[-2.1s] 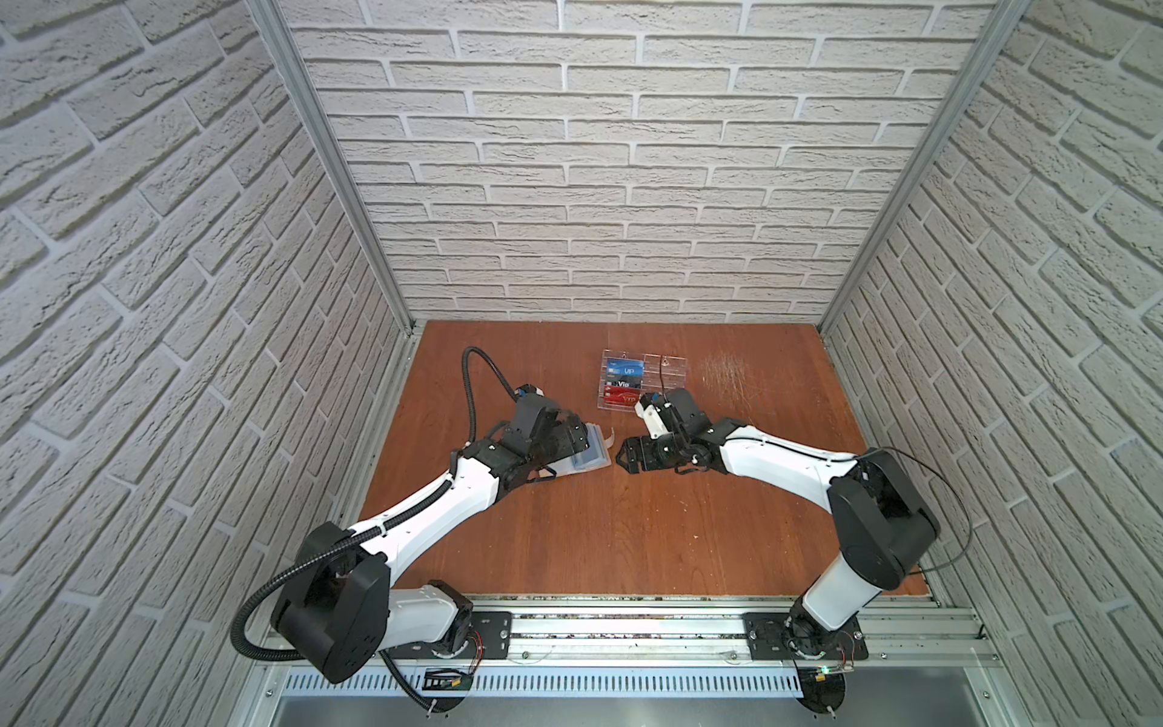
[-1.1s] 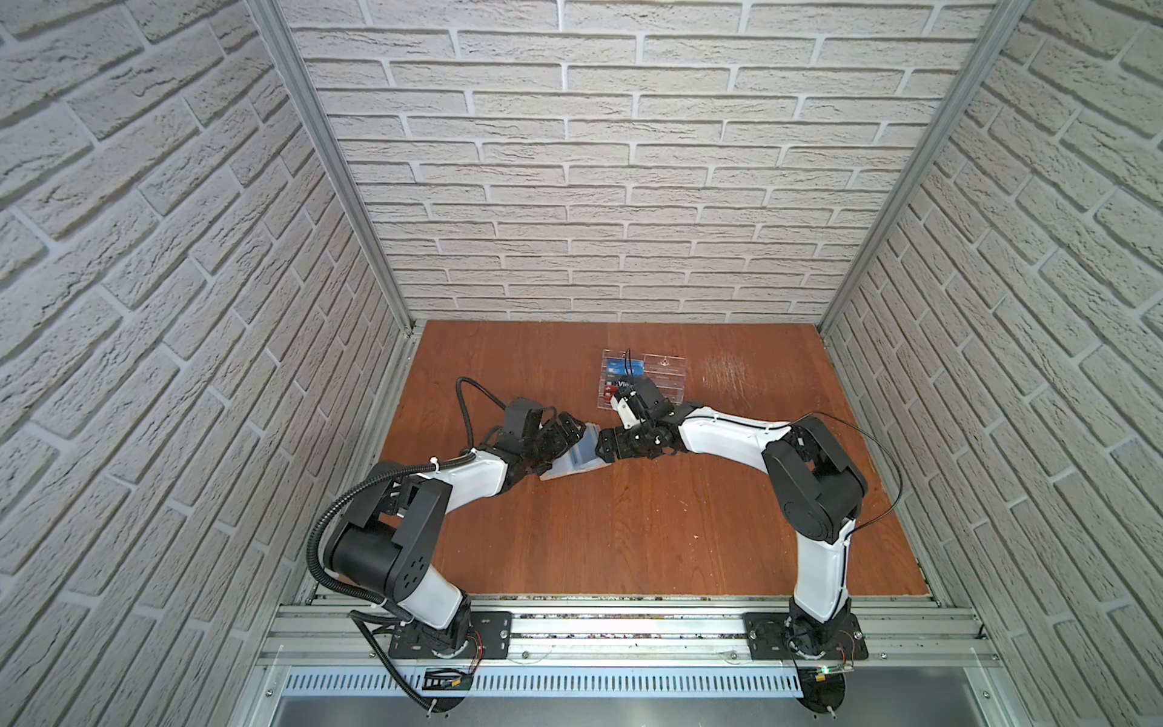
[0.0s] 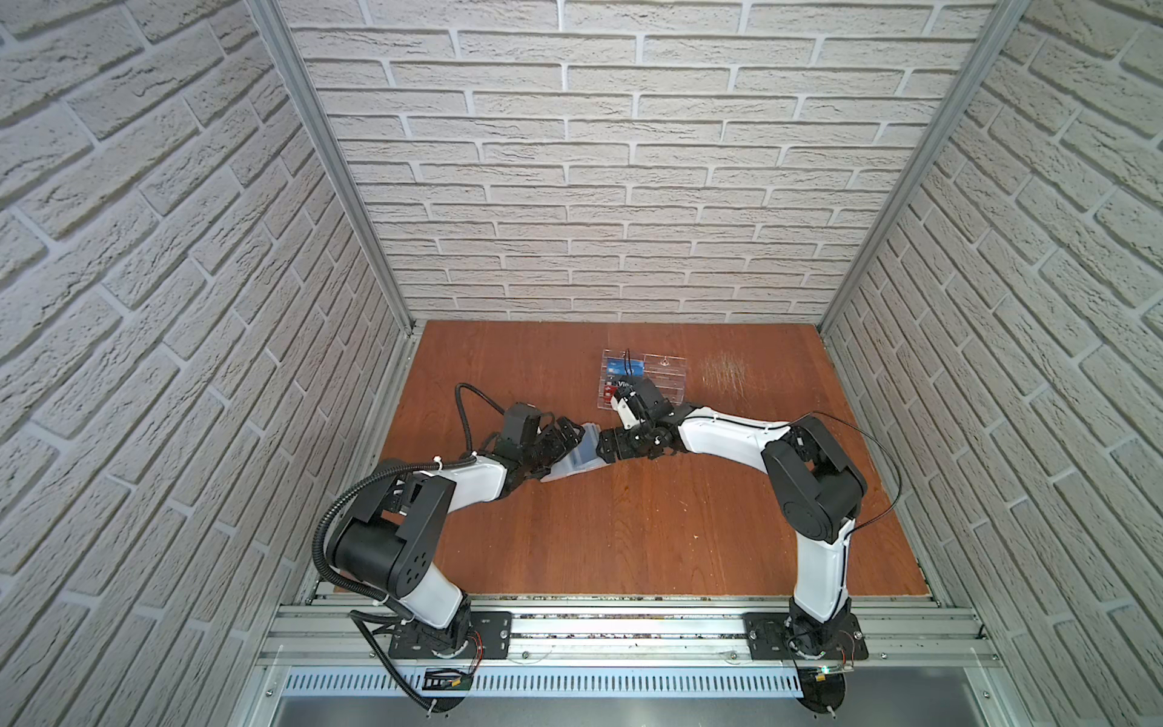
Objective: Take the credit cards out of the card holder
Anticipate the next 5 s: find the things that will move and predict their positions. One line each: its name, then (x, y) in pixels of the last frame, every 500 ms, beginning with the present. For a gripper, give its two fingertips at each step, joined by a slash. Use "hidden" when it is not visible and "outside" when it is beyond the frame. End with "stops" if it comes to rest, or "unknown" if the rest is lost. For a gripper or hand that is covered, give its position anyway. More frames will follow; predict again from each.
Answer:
blue credit card: (587, 449) (587, 449) (587, 449) (587, 449) (585, 448) (582, 448) (580, 447) (565, 449) (553, 453) stops
robot's left gripper: (556, 455)/(582, 430) (557, 454)/(582, 429) (558, 453)/(583, 428) (558, 453)/(583, 428) (558, 453)/(582, 428) (552, 455)/(575, 428) (542, 460)/(562, 431) (533, 461)/(549, 429) (528, 461)/(542, 429) (534, 444)/(546, 412) (540, 445)/(548, 412)
robot's right gripper: (598, 452)/(631, 446) (600, 452)/(633, 445) (599, 452)/(632, 446) (597, 453)/(630, 447) (593, 455)/(626, 449) (588, 458)/(621, 452) (578, 460)/(611, 452) (571, 462)/(605, 452) (574, 466)/(608, 455) (565, 453)/(597, 447) (553, 456)/(582, 452)

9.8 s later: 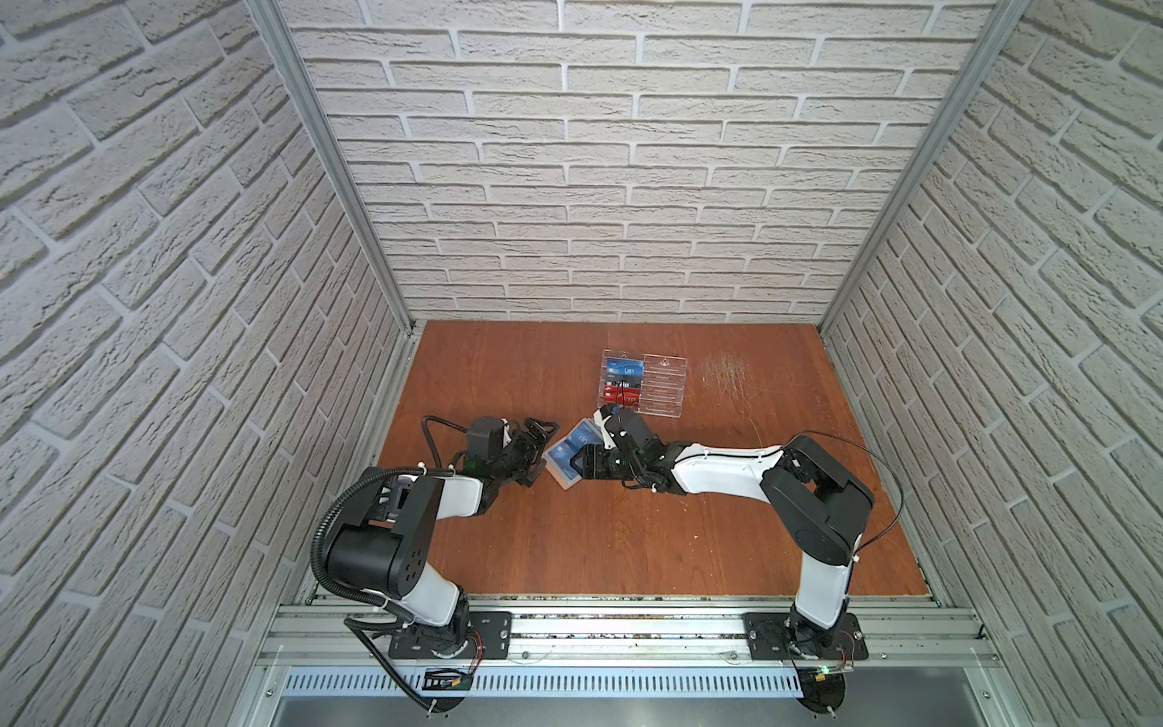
robot's left gripper: (546, 460)/(558, 427) (545, 452)/(556, 419) (546, 442)/(557, 410) (539, 438)/(549, 405) (550, 443)/(561, 411) (551, 442)/(562, 410) (551, 442)/(561, 411) (551, 442)/(561, 411) (550, 442)/(560, 412) (537, 436)/(545, 403) (544, 443)/(555, 410)
robot's right gripper: (570, 463)/(592, 464) (569, 461)/(591, 462) (567, 463)/(589, 464) (564, 462)/(585, 463) (564, 462)/(585, 463) (566, 460)/(588, 461) (566, 459)/(588, 461) (563, 458)/(584, 461) (559, 452)/(578, 455) stops

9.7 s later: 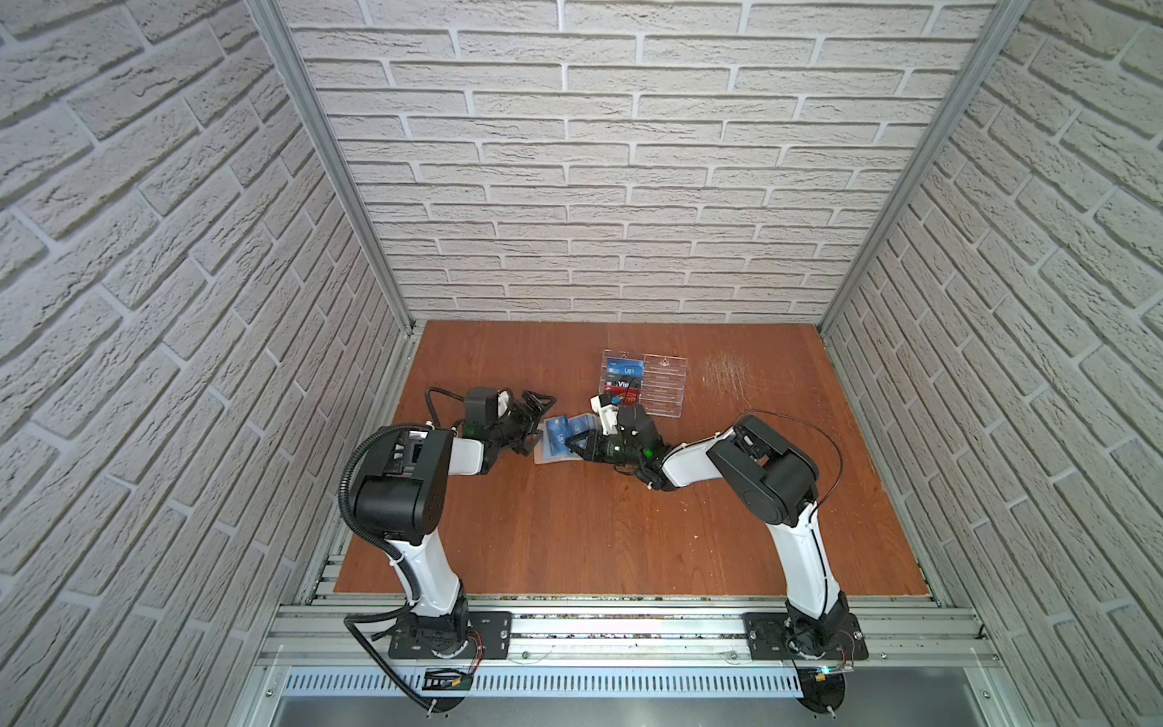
blue credit card: (560, 434) (564, 434) (567, 433) (573, 431) (592, 407) (610, 379) (618, 366) stops
robot's left gripper: (544, 432)/(556, 401) (544, 432)/(556, 401) (543, 432)/(555, 401) (543, 432)/(555, 401) (543, 436)/(556, 404) (542, 438)/(561, 408) (569, 426)/(594, 400) (576, 413)/(600, 387) (586, 404)/(607, 377) stops
robot's right gripper: (566, 441)/(569, 442) (569, 440)/(570, 441) (575, 439)/(575, 439) (582, 438)/(583, 438) (600, 424)/(601, 424) (629, 386)/(630, 385) (640, 364)/(640, 363) stops

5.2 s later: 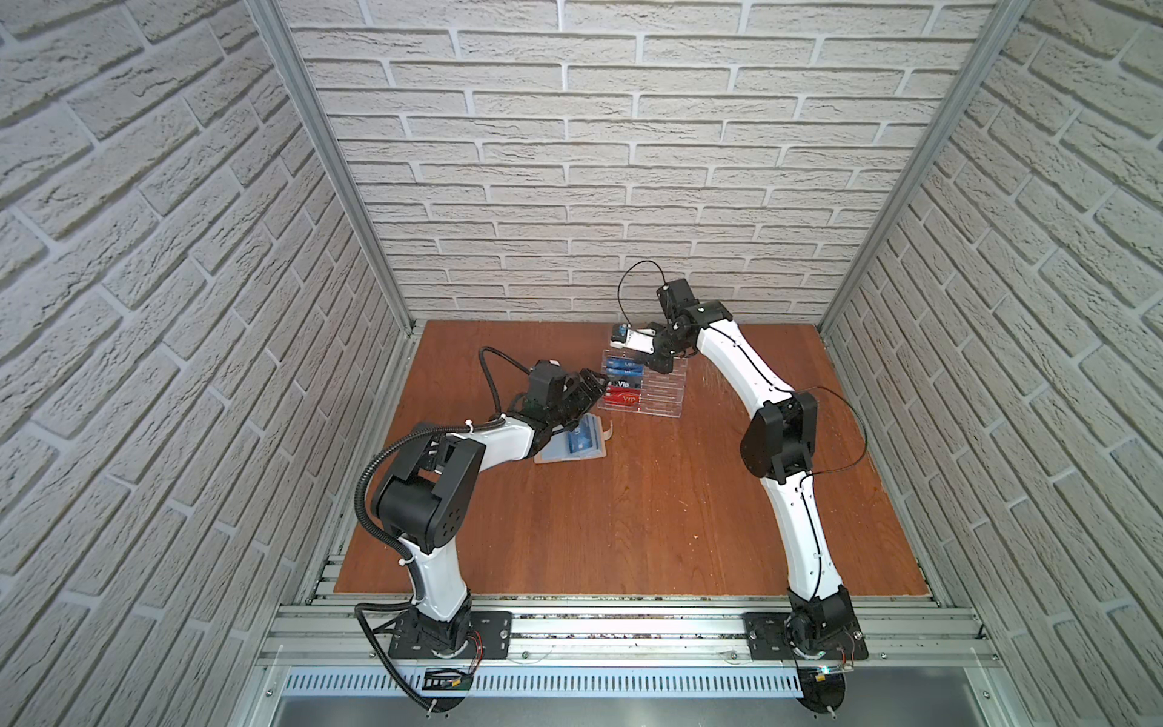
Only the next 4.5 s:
robot's left gripper: (586, 404)/(607, 378) (586, 407)/(607, 380) (586, 408)/(607, 381) (586, 407)/(607, 381) (584, 405)/(606, 379) (582, 400)/(605, 375) (587, 373)/(613, 349) (585, 354)/(614, 333) (597, 364)/(626, 346) (600, 368)/(629, 350)
robot's right gripper: (638, 361)/(639, 360) (639, 362)/(639, 360) (640, 366)/(640, 361) (640, 367)/(641, 362) (641, 360)/(642, 355) (649, 345)/(659, 331) (665, 370)/(702, 349) (655, 391)/(689, 384) stops

